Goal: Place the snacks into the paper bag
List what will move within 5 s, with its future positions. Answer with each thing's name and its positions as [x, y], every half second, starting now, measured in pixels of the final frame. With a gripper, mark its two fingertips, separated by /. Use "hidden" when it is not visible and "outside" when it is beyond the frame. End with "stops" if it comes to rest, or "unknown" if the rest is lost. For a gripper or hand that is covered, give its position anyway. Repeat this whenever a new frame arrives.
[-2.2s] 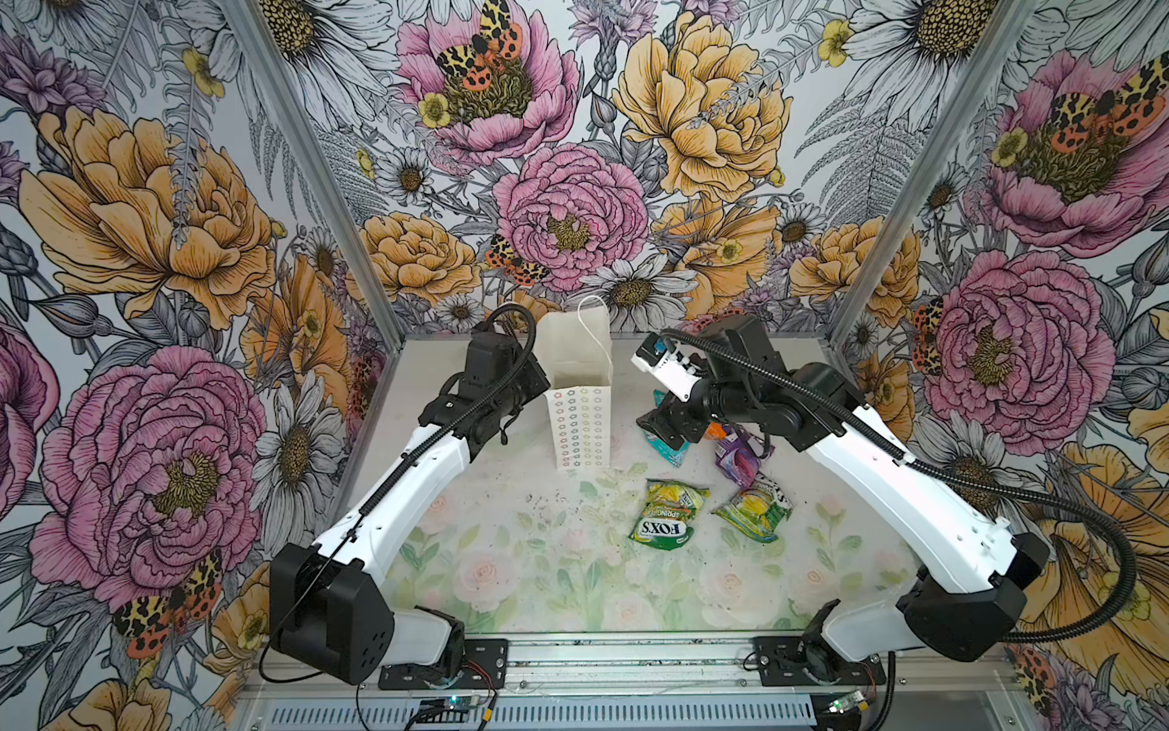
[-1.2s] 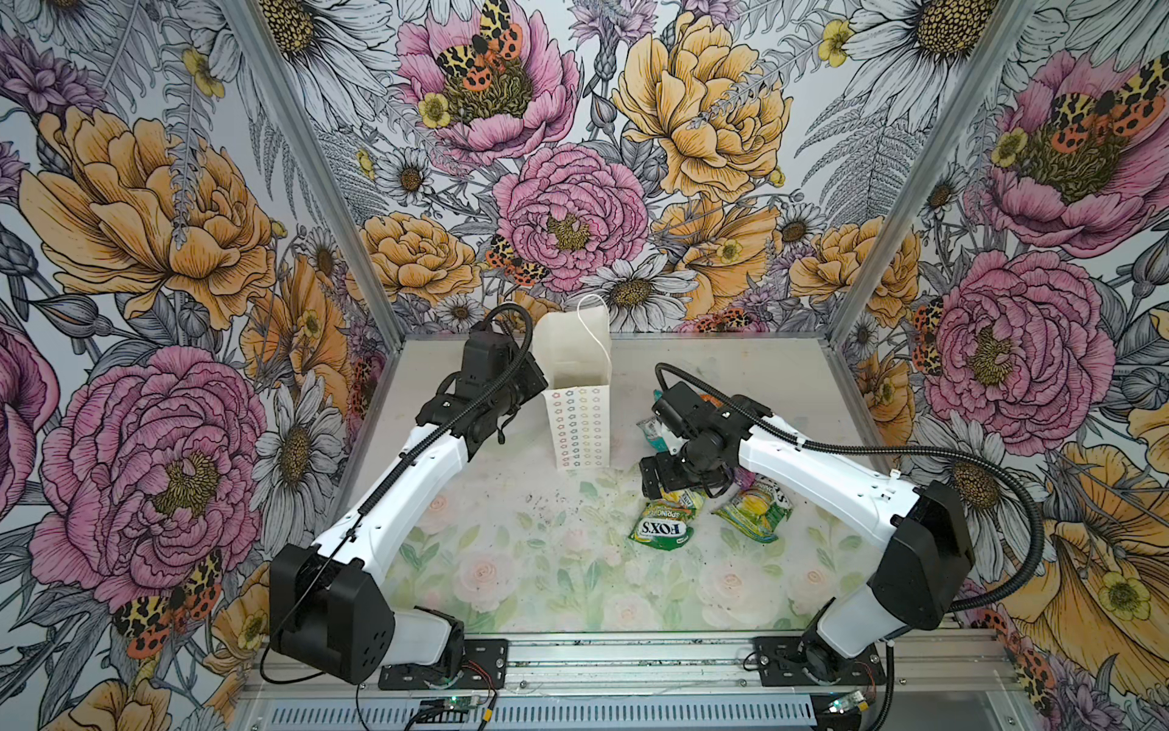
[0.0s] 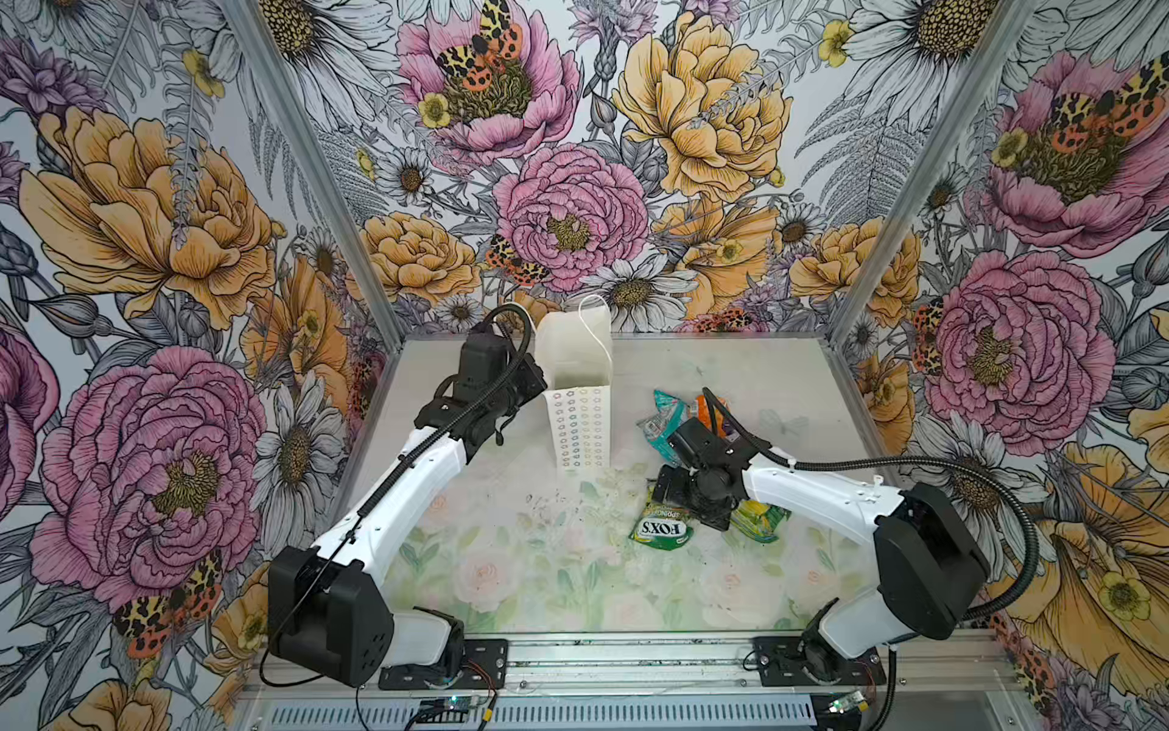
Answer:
green Fox's candy packet: [669, 514] [668, 511] [667, 507] [667, 503] [662, 426] [642, 325] [596, 242] [568, 225] [558, 238] [555, 268] [555, 289]
robot's right gripper: [656, 499]/[702, 520] [651, 498]/[695, 518] [652, 503]/[683, 515] [659, 495]/[673, 500] [653, 440]/[664, 440] [644, 306]/[652, 305] [588, 231]/[595, 231] [571, 217]/[577, 219] [561, 225]/[567, 227] [550, 258]/[556, 259] [557, 271]/[562, 271]

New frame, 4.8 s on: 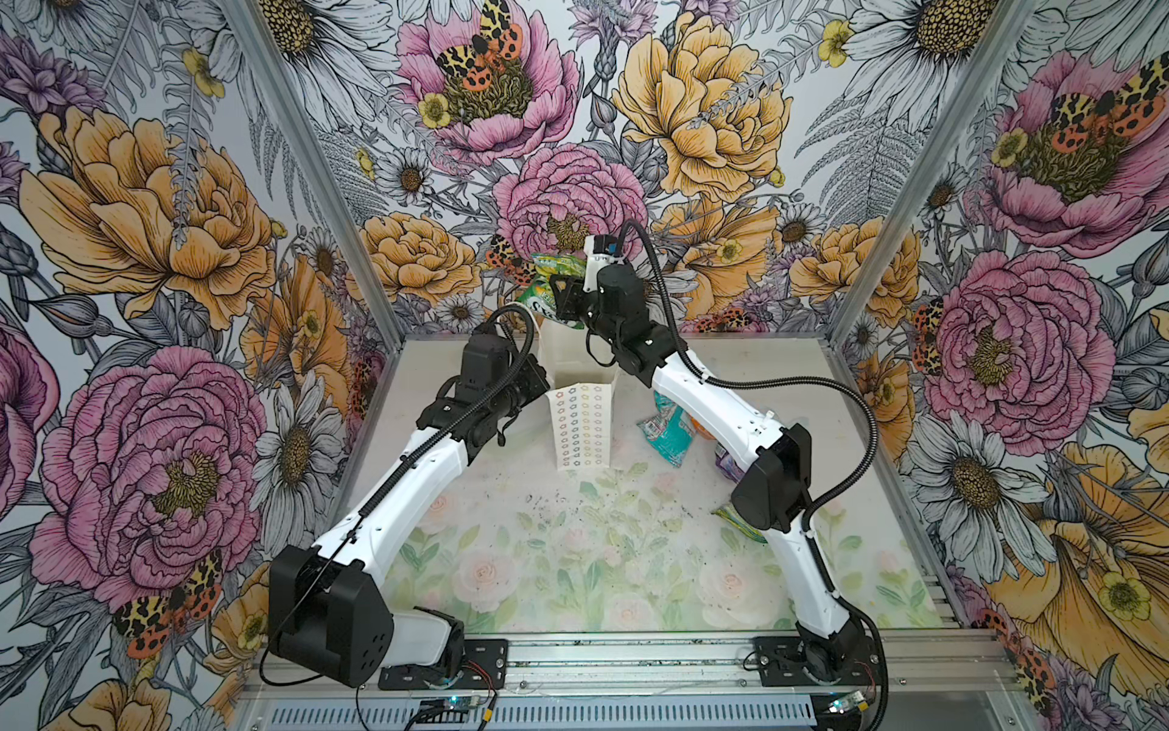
green Fox's candy packet: [553, 289] [560, 289] [567, 299] [570, 312] [574, 327] [573, 335] [570, 335] [561, 330] [561, 336] [569, 343] [572, 348]
robot's right gripper: [553, 278]/[559, 279] [561, 273]/[567, 273] [567, 294]/[573, 294] [571, 302]/[577, 301] [580, 325]/[587, 323] [577, 327]/[583, 325] [571, 326]/[577, 324] [562, 323]/[568, 322] [562, 330]/[568, 329] [571, 337]/[577, 336] [575, 340]/[581, 339]

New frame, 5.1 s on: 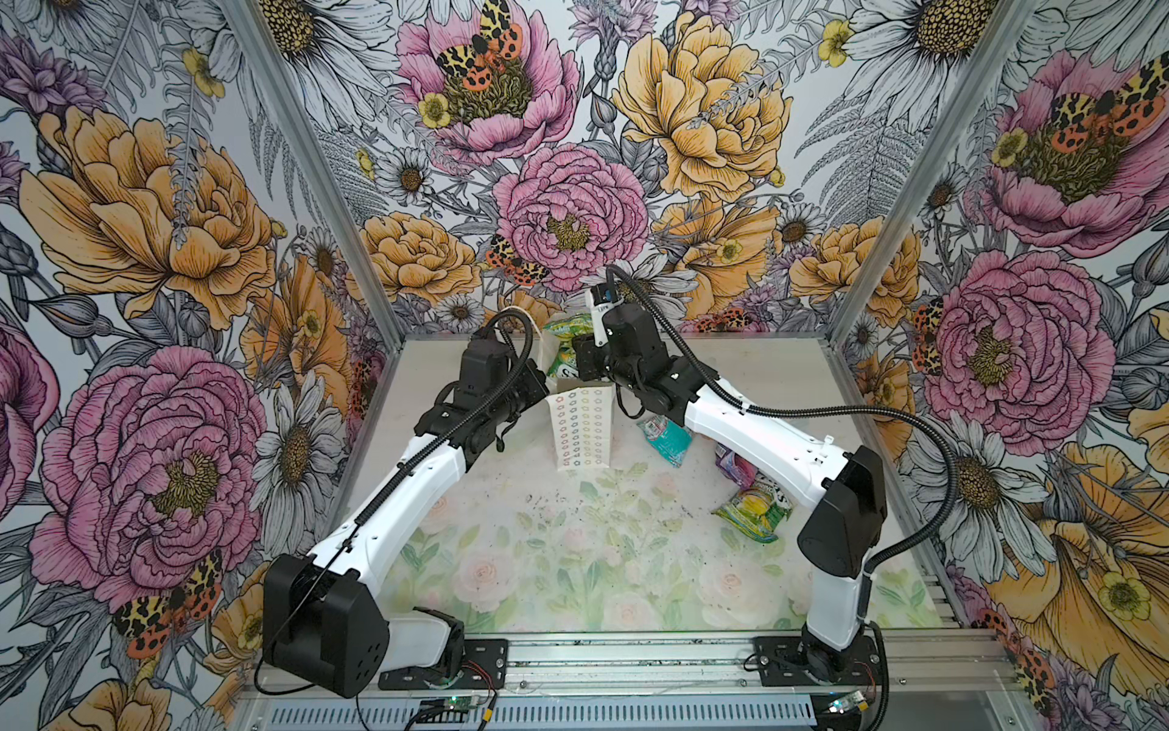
robot's right gripper: [576, 341]/[582, 340] [573, 348]/[582, 346] [568, 350]/[585, 347] [573, 337]/[594, 333] [584, 332]/[608, 326] [647, 354]/[683, 349] [708, 432]/[747, 441] [747, 500]/[783, 524] [752, 504]/[791, 534] [741, 498]/[784, 531] [734, 502]/[776, 531]

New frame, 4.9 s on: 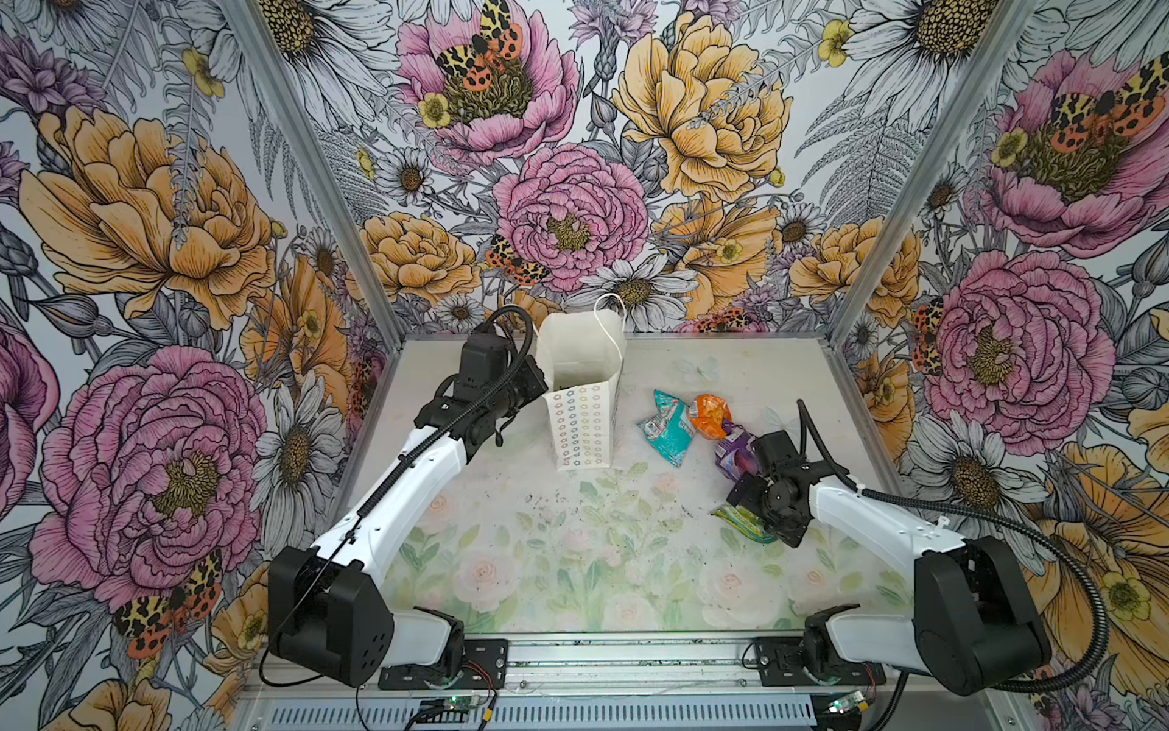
green and yellow candy packet: [754, 508] [753, 511] [753, 515] [746, 500] [725, 454] [692, 389] [611, 314] [580, 265] [567, 264] [570, 283] [575, 298]
robot's right gripper: [735, 502]/[778, 532] [734, 505]/[771, 529] [746, 514]/[760, 524] [742, 512]/[749, 517] [724, 462]/[729, 464] [684, 400]/[688, 401] [605, 315]/[609, 314] [571, 271]/[574, 271] [564, 273]/[568, 273] [566, 290]/[570, 290] [577, 307]/[581, 306]

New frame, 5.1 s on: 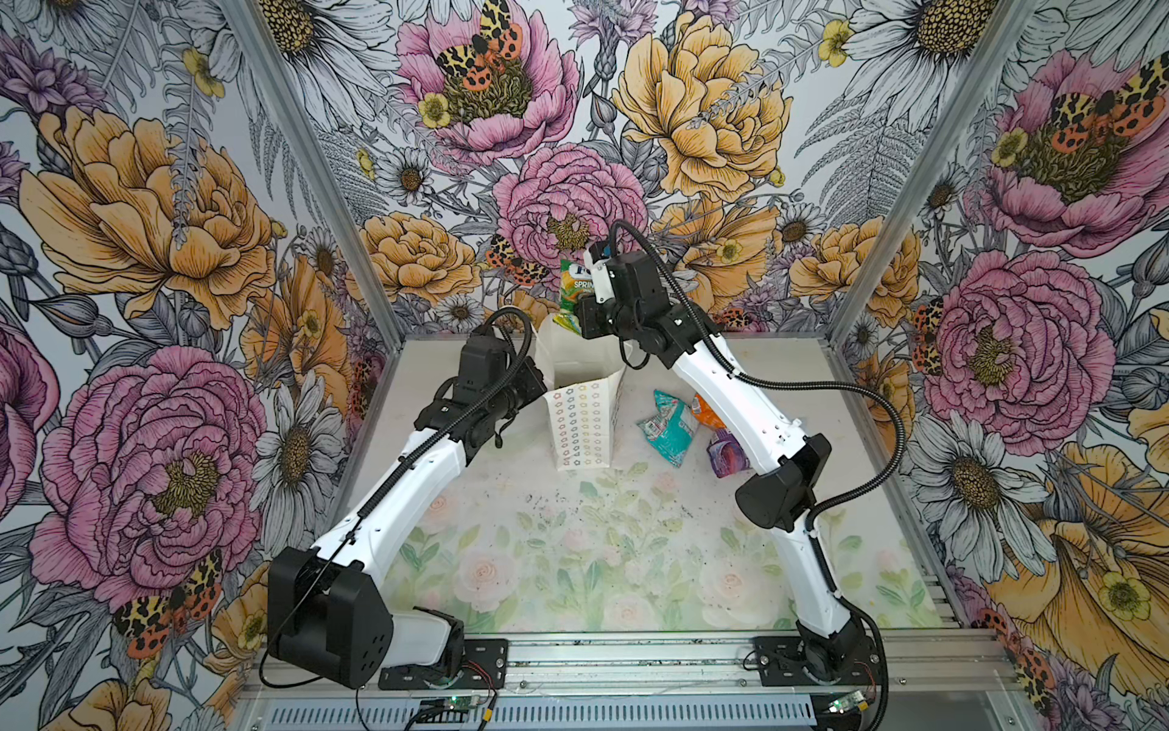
green and yellow candy packet: [575, 300] [575, 310] [577, 313] [576, 317] [575, 320] [574, 322] [573, 323] [570, 329] [568, 342] [581, 393] [581, 393]
robot's right gripper: [577, 308]/[582, 308] [580, 316]/[585, 314] [586, 315]/[591, 313] [585, 322]/[589, 321] [582, 327]/[587, 325] [579, 326]/[586, 324] [575, 325]/[590, 320] [572, 328]/[592, 321] [566, 346]/[587, 338] [577, 315]/[601, 306] [582, 321]/[608, 311]

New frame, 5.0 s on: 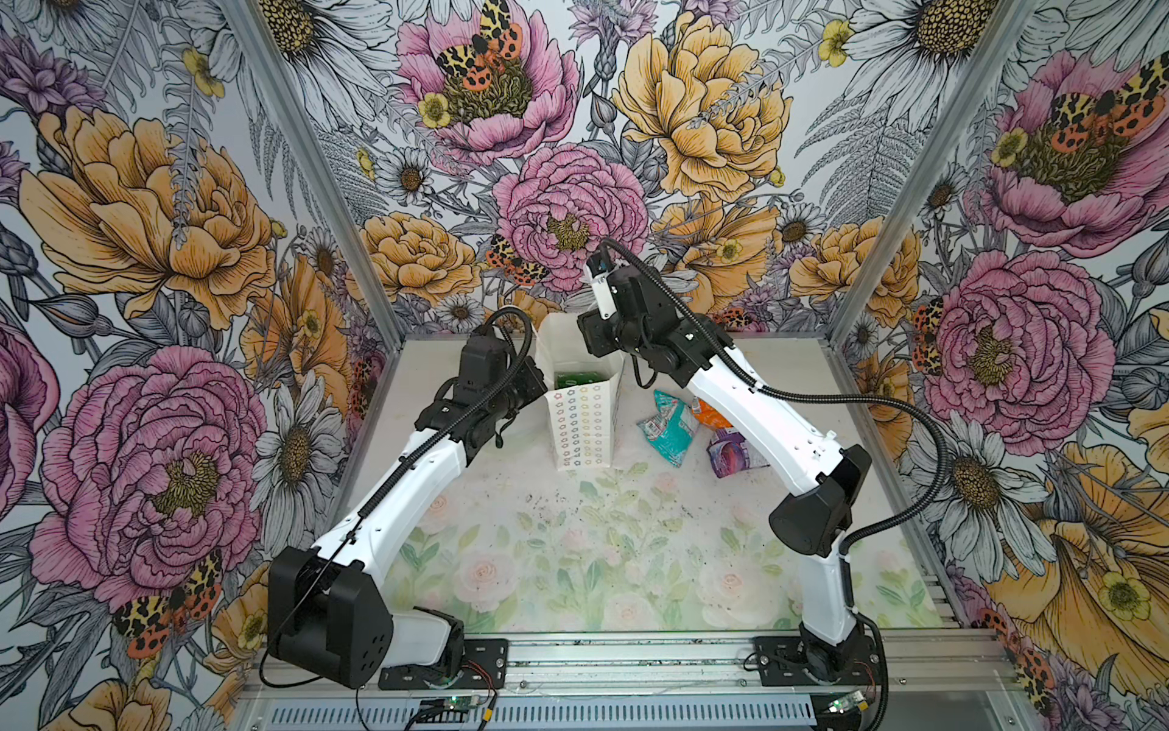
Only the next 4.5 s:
robot's right gripper: [582, 321]/[608, 311] [634, 335]/[668, 323] [681, 390]/[718, 382] [703, 427]/[743, 434] [679, 425]/[717, 445] [662, 416]/[695, 441] stops

